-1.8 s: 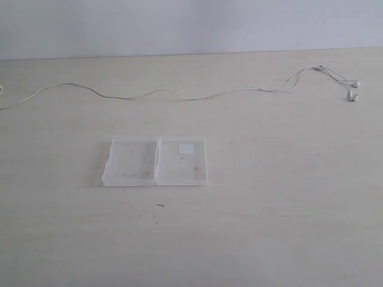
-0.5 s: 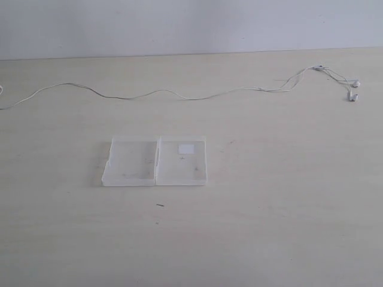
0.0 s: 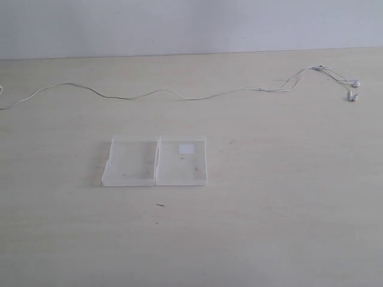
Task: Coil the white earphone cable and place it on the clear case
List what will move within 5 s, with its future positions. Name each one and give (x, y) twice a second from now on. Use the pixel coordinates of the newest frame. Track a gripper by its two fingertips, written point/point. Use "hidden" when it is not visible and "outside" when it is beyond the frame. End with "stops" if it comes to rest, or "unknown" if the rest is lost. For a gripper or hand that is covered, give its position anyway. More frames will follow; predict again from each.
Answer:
robot's left gripper: outside outside outside outside outside outside (133, 2)/(133, 3) (165, 41)/(177, 63) (170, 72)/(180, 94) (172, 85)/(179, 108) (171, 81)/(176, 105)

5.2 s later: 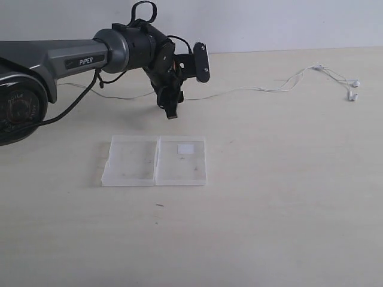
white earphone cable: (191, 97) (195, 85) (198, 73) (197, 61) (180, 54) (156, 61) (132, 69) (135, 96) (149, 85) (151, 86) (149, 90)
robot's left gripper: (170, 82)/(174, 104) (171, 97)/(171, 98) (174, 32)/(174, 32) outside outside outside outside outside outside outside outside

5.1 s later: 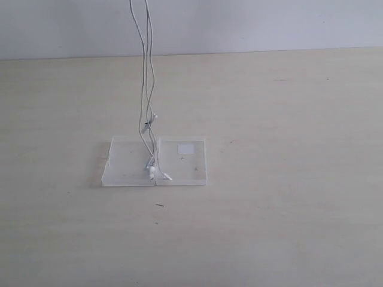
white earphone cable: (148, 91) (148, 91) (148, 91) (147, 92) (149, 92) (153, 91) (153, 92) (153, 92) (153, 92) (154, 92) (174, 86)
robot's right gripper: outside outside outside outside outside outside outside (163, 84)/(177, 63) (117, 72)/(139, 49) (135, 78)/(140, 73) (158, 70)/(159, 70)

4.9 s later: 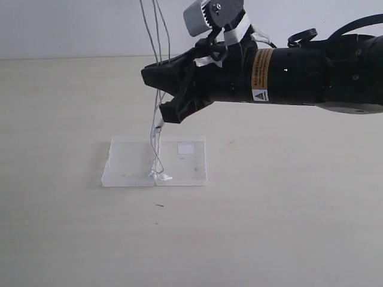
white earphone cable: (159, 93) (237, 60) (265, 54) (299, 42) (262, 64) (266, 76) (264, 69) (237, 80) (230, 80) (230, 75) (232, 70)
robot's left gripper: outside outside outside outside (189, 46)/(189, 46) (187, 79)/(205, 88) (224, 63)/(241, 73) (205, 53)/(215, 65) (227, 50)/(236, 71) (230, 58)/(242, 79) (238, 63)/(252, 85)
robot's right gripper: (145, 77)/(145, 76) (224, 2)/(224, 2) outside outside outside outside outside outside outside outside outside

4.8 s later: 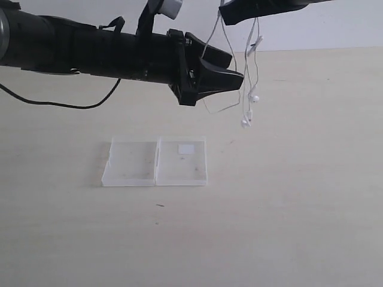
white earphone cable: (236, 69) (226, 73) (233, 73) (238, 73) (238, 71) (236, 68) (236, 69) (236, 70) (237, 71) (240, 71) (233, 65)
robot's left gripper: (235, 62)/(247, 83) (249, 58)/(265, 82) (256, 74)/(265, 87) (259, 72)/(270, 90) (263, 60)/(276, 79) (267, 65)/(272, 73) (267, 65)/(272, 73) (266, 70)/(270, 76) (268, 72)/(268, 73) (272, 83)/(272, 84) (261, 69)/(261, 69)

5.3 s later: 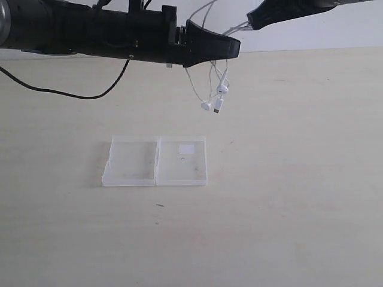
white earphone cable: (217, 57) (216, 57) (210, 58) (200, 62) (191, 84) (179, 100) (179, 93) (186, 107) (183, 107) (172, 97) (171, 96)
robot's left gripper: (244, 49)/(244, 49) (244, 41)/(244, 41) (237, 42)/(237, 42) (214, 38)/(214, 38) (209, 68)/(209, 68) (196, 95)/(196, 95) (207, 94)/(207, 94) (206, 108)/(206, 108) (203, 107)/(203, 107) (191, 86)/(191, 86) (194, 79)/(194, 79)
robot's right gripper: outside (268, 18)/(284, 5) (255, 32)/(278, 10) (251, 20)/outside (227, 4)/outside (216, 18)/(228, 8) (205, 20)/(206, 18) (209, 39)/(209, 39) (188, 77)/(188, 77) (185, 80)/(185, 79) (181, 82)/(181, 82)

